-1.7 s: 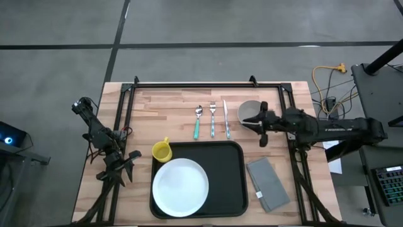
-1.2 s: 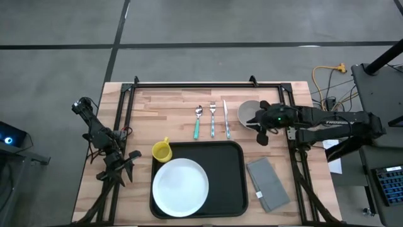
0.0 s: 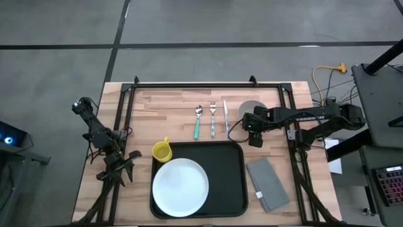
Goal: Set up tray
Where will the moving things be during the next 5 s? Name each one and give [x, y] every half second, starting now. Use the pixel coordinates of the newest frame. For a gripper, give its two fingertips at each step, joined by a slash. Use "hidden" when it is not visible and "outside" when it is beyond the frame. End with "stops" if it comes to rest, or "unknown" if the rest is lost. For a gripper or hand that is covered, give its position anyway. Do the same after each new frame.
gray bowl: [252, 115] [253, 113] [254, 113] [243, 120] [227, 137] [208, 155] [193, 172] [184, 183] [180, 186] stops
robot's right gripper: [249, 133]/[251, 125] [248, 130]/[250, 125] [250, 127]/[250, 127] [243, 136]/[243, 136] [230, 155]/[230, 155] [216, 172]/[216, 172] [203, 187]/[203, 187] [196, 196]/[196, 196] [193, 199]/[193, 199] stops

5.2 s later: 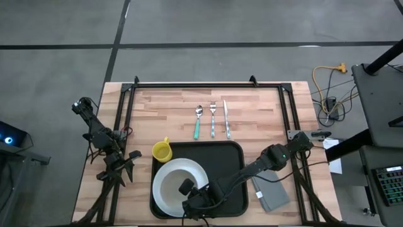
robot's right gripper: [193, 201]/[191, 200] [191, 195]/[188, 192] [197, 195]/[194, 192] [196, 195]/[194, 193] [196, 195]/[194, 192] [205, 186]/[204, 184] [203, 174]/[202, 171] [206, 157]/[206, 154] [203, 140]/[203, 137] [204, 124]/[206, 122] [205, 124]/[208, 122]

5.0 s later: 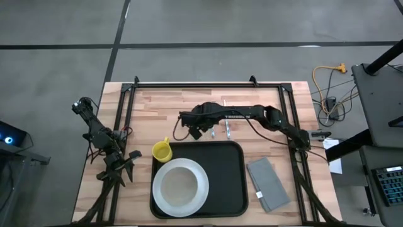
robot's right gripper: [205, 124]/[208, 122] [207, 120]/[209, 119] [211, 114]/[214, 114] [210, 121]/[212, 121] [208, 119]/[211, 119] [207, 119]/[213, 118] [205, 123]/[211, 122] [207, 123]/[213, 121] [209, 120]/[214, 118] [223, 137]/[228, 134] [225, 156]/[230, 153]

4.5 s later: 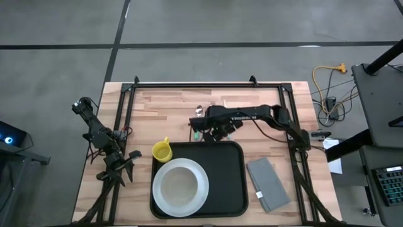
gray folded napkin: [268, 184] [268, 184] [268, 184] [268, 184] [268, 184] [268, 184] [268, 184] [267, 182] [266, 178] stops
robot's right gripper: [223, 137]/[228, 134] [225, 156]/[230, 153] [242, 192]/[248, 188] [251, 212]/[258, 208] [259, 211]/[267, 207] [260, 210]/[268, 207] [267, 208]/[274, 205] [268, 206]/[268, 206] [268, 199]/[268, 199] stops

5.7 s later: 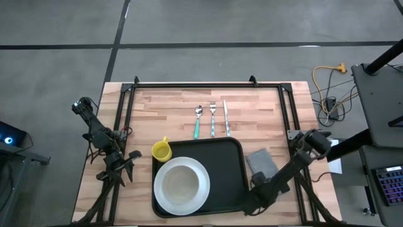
gray folded napkin: [267, 173] [265, 173] [262, 173] [260, 173] [256, 167] [244, 152] [235, 150] [228, 152] [223, 144] [223, 144] [219, 139]
robot's right gripper: [269, 194]/[269, 194] [263, 196]/[263, 196] [253, 189]/[253, 189] [249, 185]/[249, 185] [249, 175]/[249, 175] [244, 152]/[244, 152] [238, 145]/[238, 145] [230, 156]/[230, 156] [227, 146]/[227, 146] [225, 147]/[225, 147] [220, 137]/[220, 137]

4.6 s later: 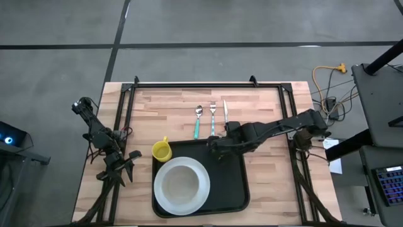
gray bowl: [181, 185] [181, 185] [181, 185] [181, 185] [181, 185] [181, 185] [182, 184] [188, 182] [189, 179] [189, 177] [190, 175]
gray folded napkin: [224, 145] [218, 138] [216, 164] [218, 180] [219, 182] [219, 182] [220, 182] [224, 179] [225, 175] [226, 171] [228, 167]
robot's right gripper: [225, 146]/[225, 146] [219, 136]/[219, 136] [215, 172]/[215, 172] [221, 194]/[221, 194] [217, 192]/[223, 192] [217, 187]/[221, 186] [218, 186]/[223, 184] [225, 181]/[228, 179] [221, 172]/[224, 169] [224, 173]/[226, 169] [231, 169]/[233, 166]

